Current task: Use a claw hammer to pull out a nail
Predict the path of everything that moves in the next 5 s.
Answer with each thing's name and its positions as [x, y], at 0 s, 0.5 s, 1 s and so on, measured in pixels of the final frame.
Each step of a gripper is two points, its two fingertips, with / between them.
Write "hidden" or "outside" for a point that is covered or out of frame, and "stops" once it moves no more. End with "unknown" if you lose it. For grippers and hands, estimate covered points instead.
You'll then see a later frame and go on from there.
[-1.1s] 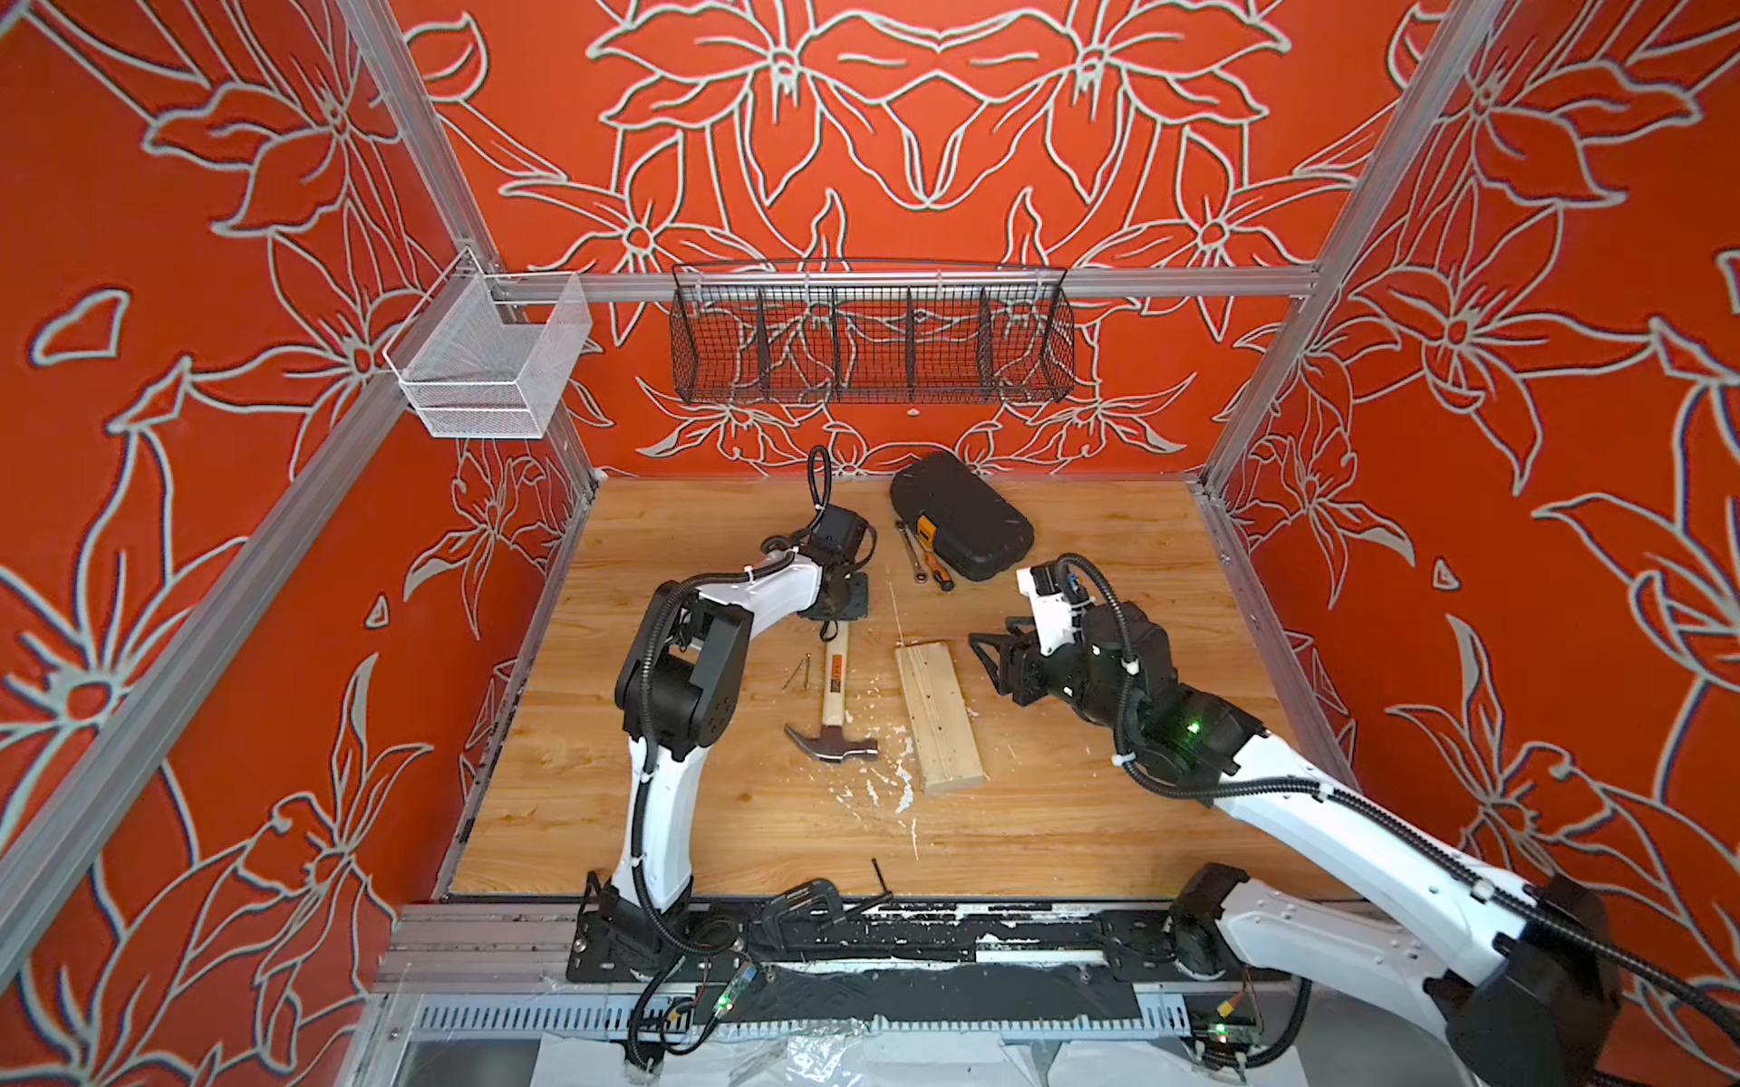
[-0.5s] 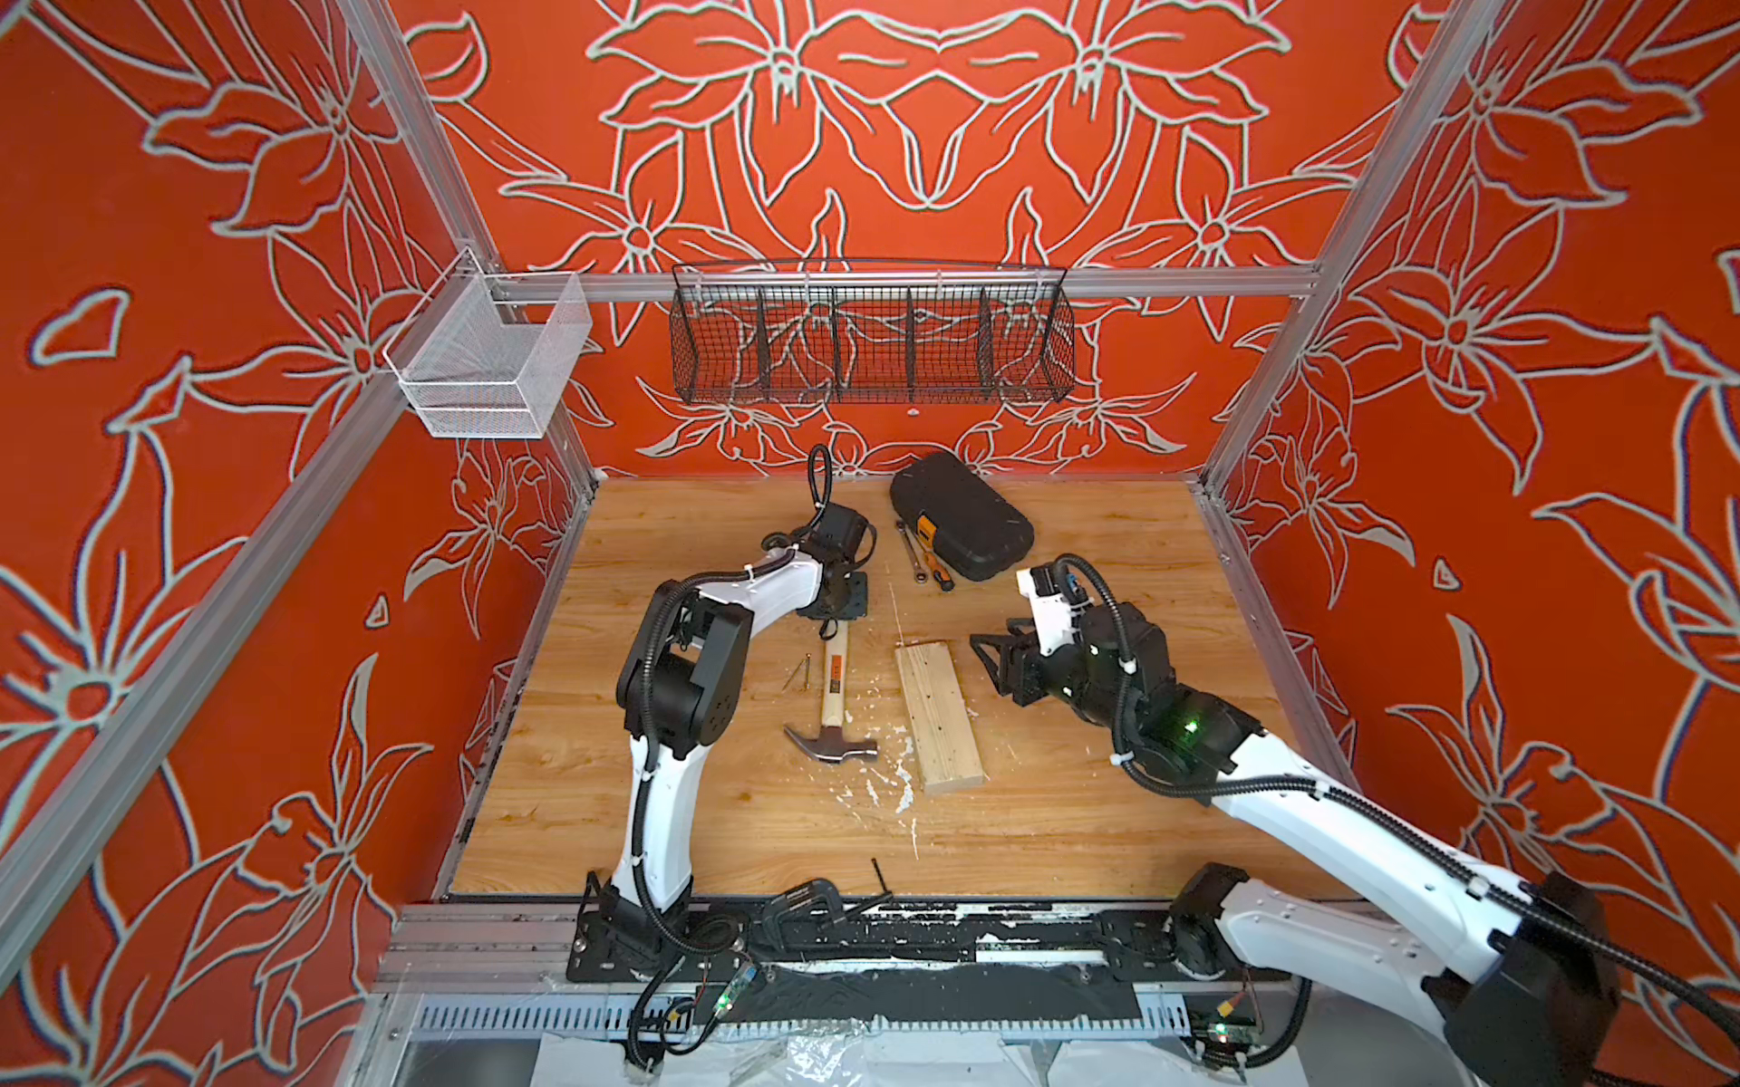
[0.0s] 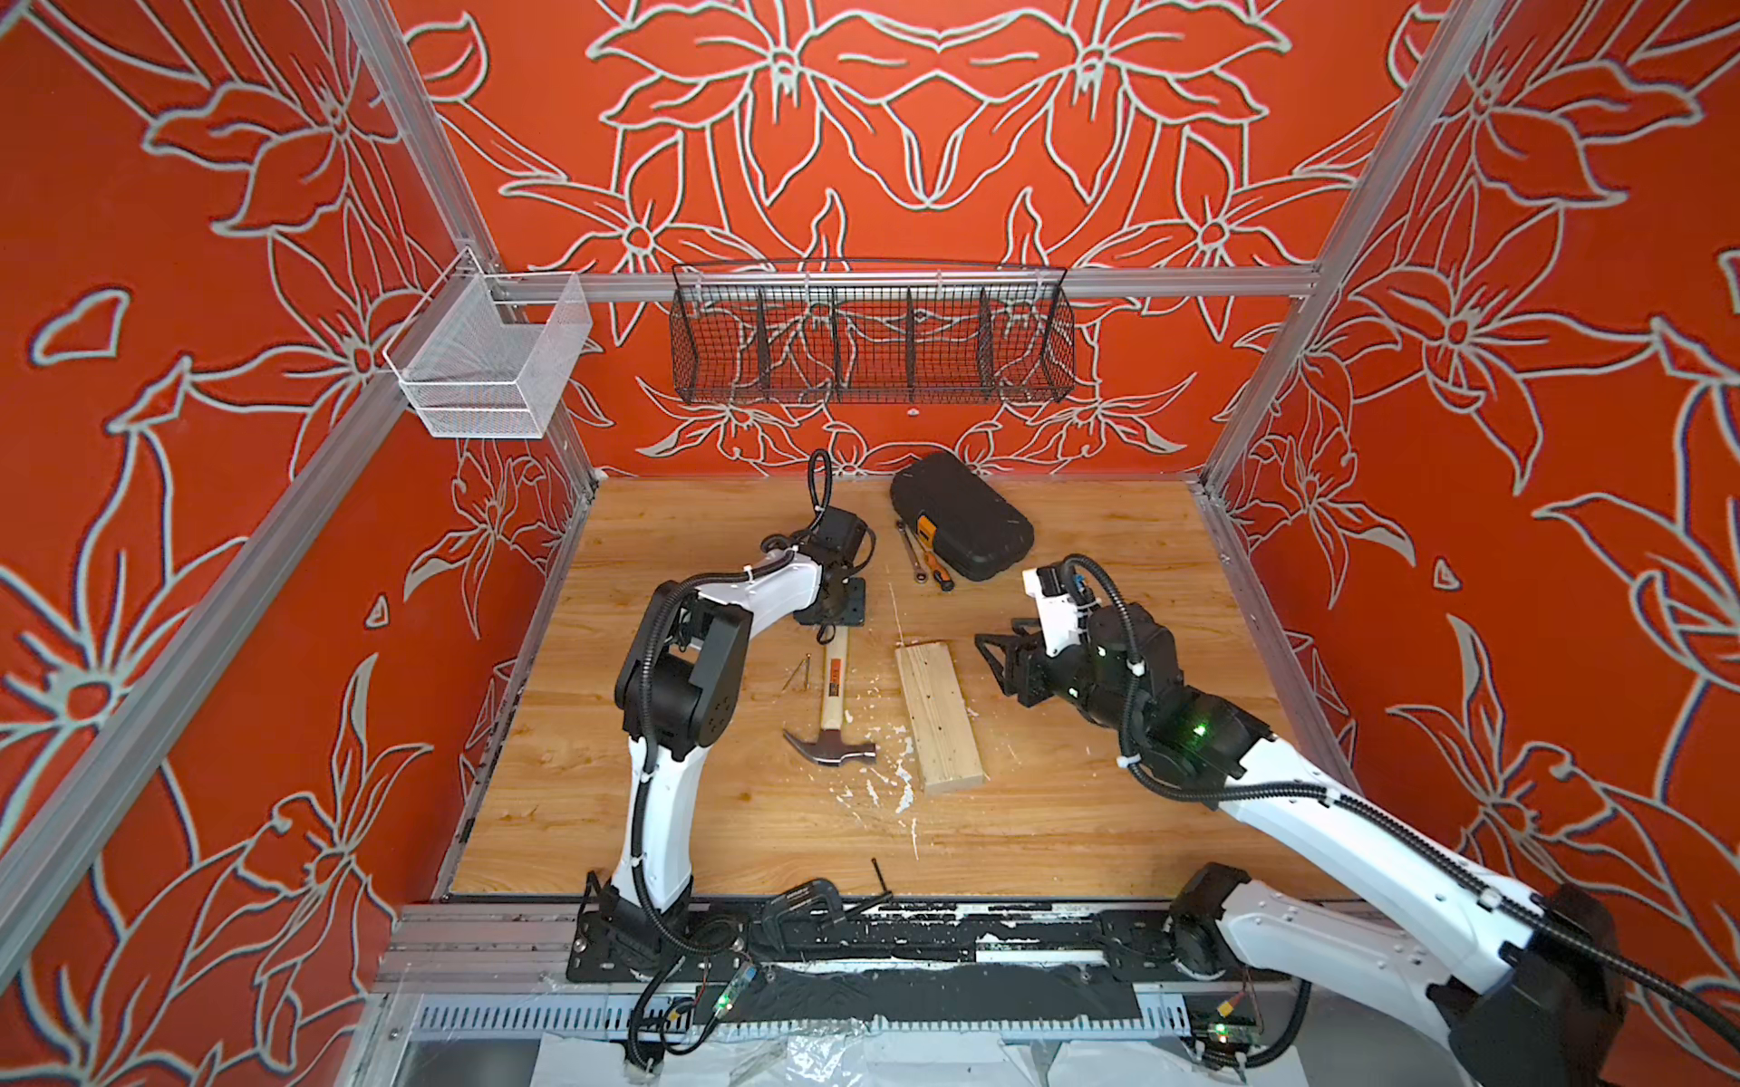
robot's left gripper: [823, 612]/[855, 612] [807, 586]/[857, 585] [767, 596]/[830, 590] [682, 616]/[746, 598] [644, 640]/[708, 623] [673, 656]/[735, 650] stops
robot's right gripper: [977, 637]/[1010, 624] [983, 629]/[1028, 615] [1023, 601]/[1084, 598] [1080, 610]/[1146, 619] [1086, 612]/[1153, 616] [1085, 617]/[1152, 616] [1099, 629]/[1165, 628] stops

